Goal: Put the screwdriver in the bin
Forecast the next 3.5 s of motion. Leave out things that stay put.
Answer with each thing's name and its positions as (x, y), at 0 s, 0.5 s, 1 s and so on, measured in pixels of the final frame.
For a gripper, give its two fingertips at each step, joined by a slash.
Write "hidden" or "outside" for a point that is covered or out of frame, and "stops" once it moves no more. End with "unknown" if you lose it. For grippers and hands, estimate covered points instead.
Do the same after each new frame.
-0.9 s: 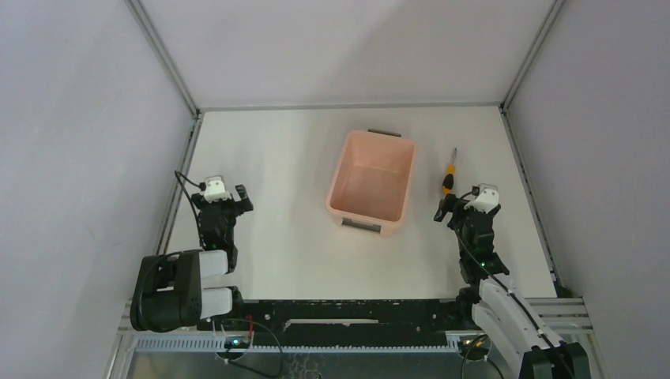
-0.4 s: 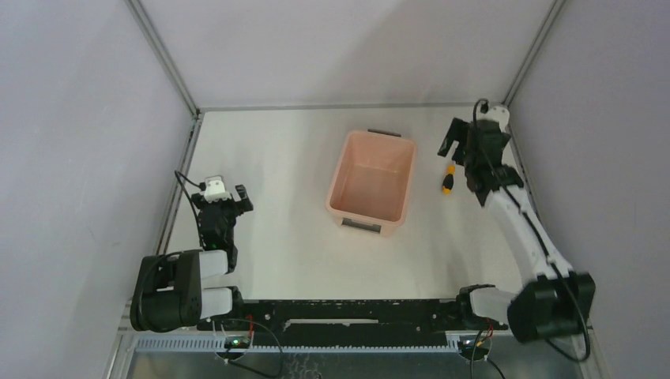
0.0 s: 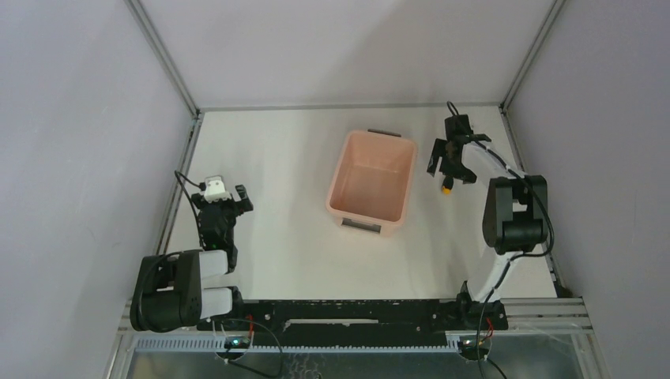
yellow and black screwdriver: (450, 173) (453, 170) (467, 144) (405, 130) hidden hidden (365, 197) (365, 197)
right gripper: (430, 173)/(469, 181) (443, 179)/(459, 183) (458, 159)/(470, 162) (400, 156)/(410, 158) (374, 193)/(384, 194) (362, 202)/(383, 206) (365, 181)/(404, 187) (426, 165)/(466, 174)

